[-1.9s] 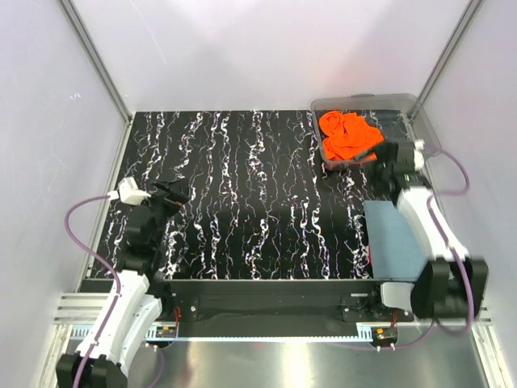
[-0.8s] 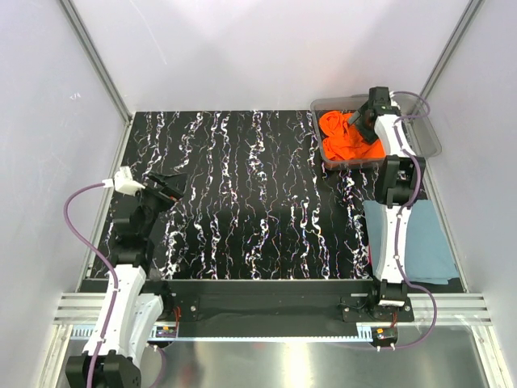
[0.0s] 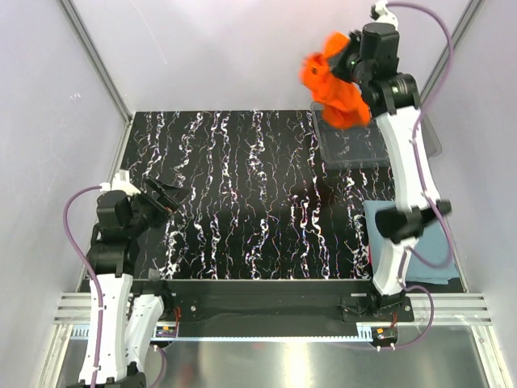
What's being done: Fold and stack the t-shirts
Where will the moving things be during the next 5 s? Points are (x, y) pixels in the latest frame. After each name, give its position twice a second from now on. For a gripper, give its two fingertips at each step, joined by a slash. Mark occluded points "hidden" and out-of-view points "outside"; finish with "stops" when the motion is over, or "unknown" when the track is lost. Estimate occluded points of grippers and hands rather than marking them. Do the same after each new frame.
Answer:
orange t-shirt: (336, 84) (275, 216) (269, 245) (269, 245) (260, 239) (223, 203) (249, 224) (277, 240) (277, 239) (276, 236) (273, 232)
robot's left gripper: (174, 207)/(189, 190) (177, 207)/(190, 193) (220, 246)/(236, 235) (244, 256)/(264, 255) (243, 260)/(247, 260) (198, 201)/(198, 201) (168, 195)/(194, 196) (196, 251)/(219, 245) (200, 267)/(213, 258) (211, 247)/(223, 233) (184, 230)/(199, 217)
robot's right gripper: (332, 61)/(332, 61) (295, 181)/(319, 186) (309, 241)/(325, 246) (321, 251)/(337, 258) (329, 255)/(331, 256) (288, 181)/(288, 181) (307, 194)/(307, 194) (322, 193)/(322, 193) (326, 207)/(336, 210) (326, 232)/(337, 237) (325, 228)/(336, 233)

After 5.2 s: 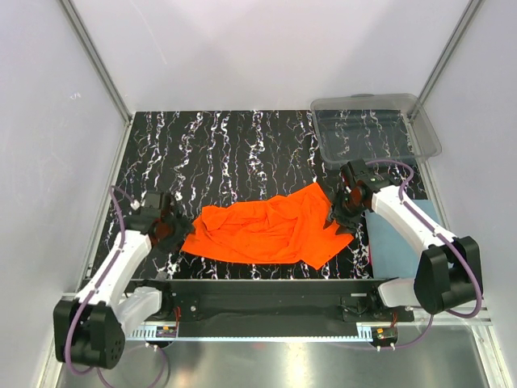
orange t-shirt: (272, 230) (272, 230) (268, 230) (264, 230) (262, 218) (253, 154) (246, 118) (246, 179) (253, 153) (238, 21) (244, 131)
robot's left gripper: (177, 246)/(193, 232) (176, 257)/(187, 246) (174, 241)/(174, 241) (170, 238)/(170, 238) (169, 235)/(169, 235) (140, 107)/(140, 107) (110, 65)/(110, 65) (119, 161)/(119, 161) (151, 54)/(151, 54) outside (140, 142)/(140, 142)
robot's right gripper: (325, 227)/(336, 232) (329, 225)/(339, 231) (336, 230)/(346, 236) (338, 242)/(347, 248) (340, 241)/(340, 241) (350, 83)/(350, 83) (374, 71)/(374, 71) (344, 184)/(344, 184) (348, 44)/(348, 44) outside (331, 153)/(331, 153)

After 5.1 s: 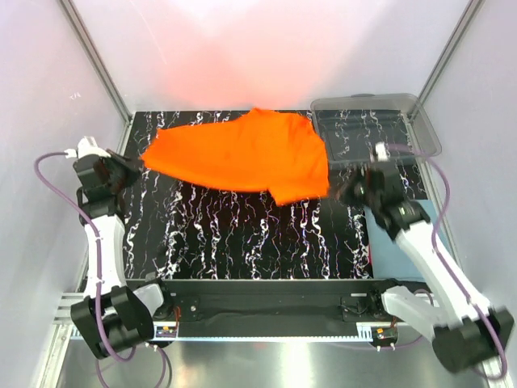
orange t-shirt: (246, 154) (238, 210) (237, 212) (233, 148) (230, 74) (237, 123) (237, 165) (234, 194) (232, 210) (232, 207) (233, 201)
robot's left gripper: (141, 160)/(141, 160) (130, 218)/(130, 218) (138, 215)/(138, 215) (137, 99)/(137, 99) outside (129, 117)/(129, 117) (148, 208)/(148, 208) (134, 238)/(134, 238) (127, 252)/(127, 252) (131, 250)/(131, 250) (131, 224)/(131, 224)
robot's right gripper: (330, 190)/(330, 190) (328, 248)/(328, 248) (326, 229)/(326, 229) (325, 83)/(325, 83) outside (325, 119)/(325, 119) (315, 213)/(315, 213) (320, 250)/(320, 250) (322, 267)/(322, 267) (323, 255)/(323, 255) (311, 211)/(311, 211)

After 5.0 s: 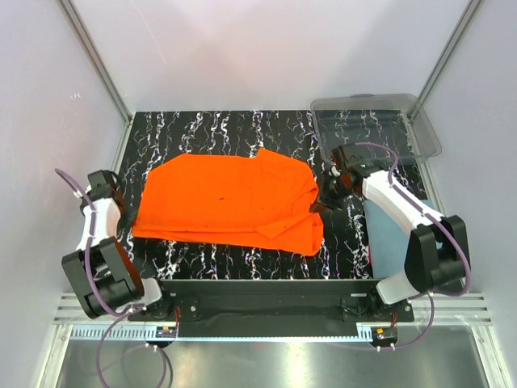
orange t-shirt: (233, 200) (233, 198) (231, 196) (231, 196) (231, 196) (231, 196) (231, 196) (230, 200) (227, 210) (227, 218) (227, 218)
robot's left gripper: (131, 224)/(131, 224) (137, 211)/(137, 211) (137, 209)/(137, 209) (137, 208)/(137, 208) (135, 206)/(137, 204) (124, 210)/(139, 194) (143, 216)/(152, 206) (142, 230)/(149, 220) (135, 251)/(140, 237) (124, 240)/(135, 220) (155, 197)/(167, 186)
robot's right gripper: (311, 211)/(311, 211) (305, 196)/(305, 196) (304, 187)/(304, 187) (303, 187)/(303, 187) (307, 185)/(307, 185) (302, 176)/(310, 179) (310, 205)/(313, 206) (307, 224)/(310, 225) (309, 253)/(312, 254) (277, 176)/(294, 176) (257, 168)/(267, 165)

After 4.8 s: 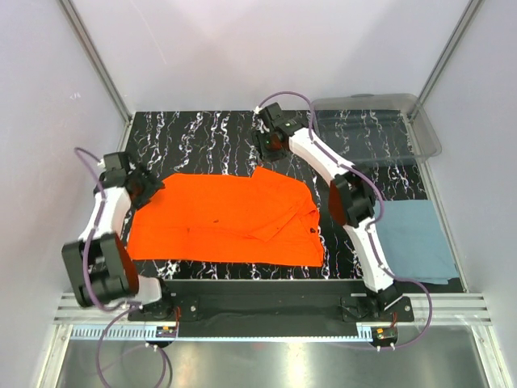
orange t-shirt: (227, 218) (227, 218) (228, 218) (230, 216) (233, 213) (233, 213) (235, 215) (240, 218) stops
robot's left gripper: (149, 199)/(162, 186) (153, 185)/(165, 175) (148, 177)/(162, 166) (149, 179)/(164, 170) (156, 175)/(171, 169) (170, 176)/(175, 175) (172, 179)/(172, 179) (173, 215)/(178, 212) (174, 204)/(183, 196) (171, 209)/(178, 202) (171, 208)/(177, 202)
robot's right gripper: (258, 163)/(271, 161) (256, 171)/(265, 168) (265, 166)/(265, 166) (289, 150)/(289, 150) (292, 149)/(292, 149) (290, 155)/(290, 155) (292, 155)/(292, 155) (291, 165)/(291, 165) stops

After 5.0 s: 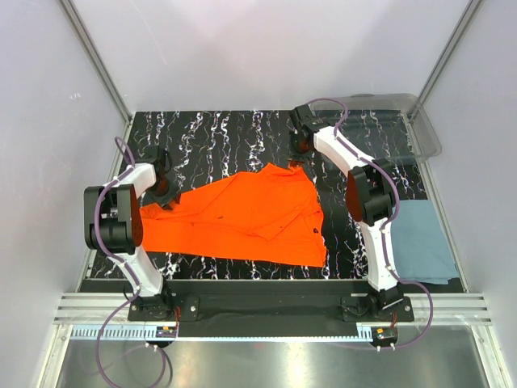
orange t-shirt: (240, 218) (239, 218) (235, 216) (234, 209) (232, 206) (231, 210) (229, 220) stops
robot's left gripper: (171, 207)/(176, 203) (171, 200)/(171, 200) (159, 177)/(159, 177) (151, 162)/(151, 162) (150, 160)/(150, 160) (146, 172)/(146, 172) (141, 187)/(141, 187) (141, 202)/(141, 202) (139, 206)/(139, 206) (133, 211)/(140, 207) (126, 199)/(139, 186)
robot's right gripper: (293, 165)/(293, 165) (292, 166)/(292, 166) (294, 152)/(294, 152) (296, 143)/(296, 143) (295, 152)/(295, 152) (292, 165)/(292, 165) (288, 192)/(288, 192) (291, 204)/(291, 204) (290, 214)/(290, 214) (291, 223)/(291, 223) (289, 234)/(296, 235)

